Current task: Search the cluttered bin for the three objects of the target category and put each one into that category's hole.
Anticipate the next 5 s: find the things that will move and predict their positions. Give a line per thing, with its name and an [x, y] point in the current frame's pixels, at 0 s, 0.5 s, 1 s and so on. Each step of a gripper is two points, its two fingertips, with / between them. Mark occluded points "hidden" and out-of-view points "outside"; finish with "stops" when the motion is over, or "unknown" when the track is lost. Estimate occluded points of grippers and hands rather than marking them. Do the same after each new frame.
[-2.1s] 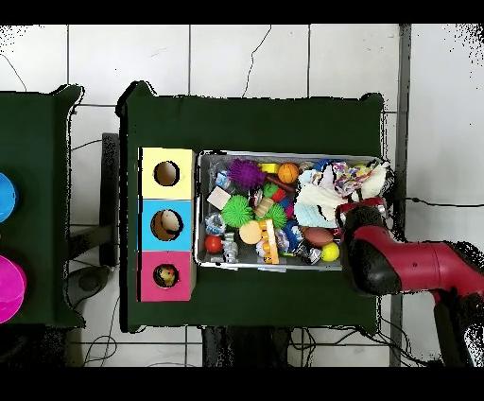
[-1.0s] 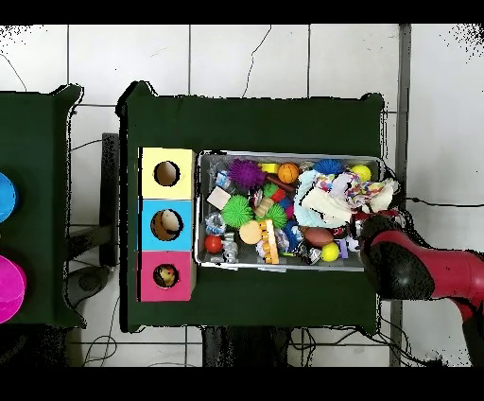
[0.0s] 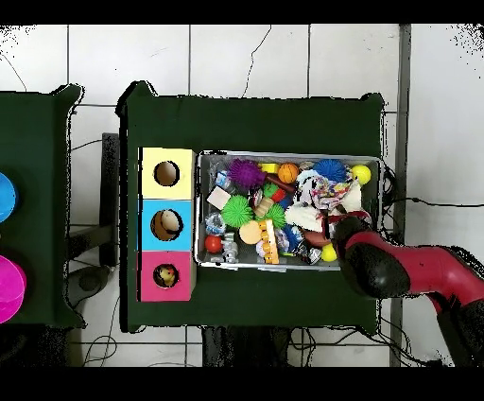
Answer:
gripper: [331, 207]/[340, 205] [327, 207]/[342, 204] [325, 206]/[341, 204] [303, 207]/[318, 204] [277, 219]/[291, 215] [238, 222]/[252, 216] [236, 223]/[249, 215] [252, 216]/[265, 209] [264, 203]/[277, 196] [265, 205]/[279, 200] [221, 229]/[235, 223]

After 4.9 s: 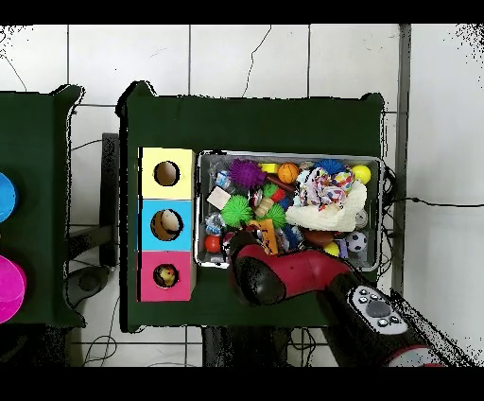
gripper: [230, 226]/[243, 221] [203, 248]/[216, 242] [232, 251]/[245, 248] [259, 242]/[273, 241] [264, 219]/[279, 218] [261, 212]/[276, 211] stops

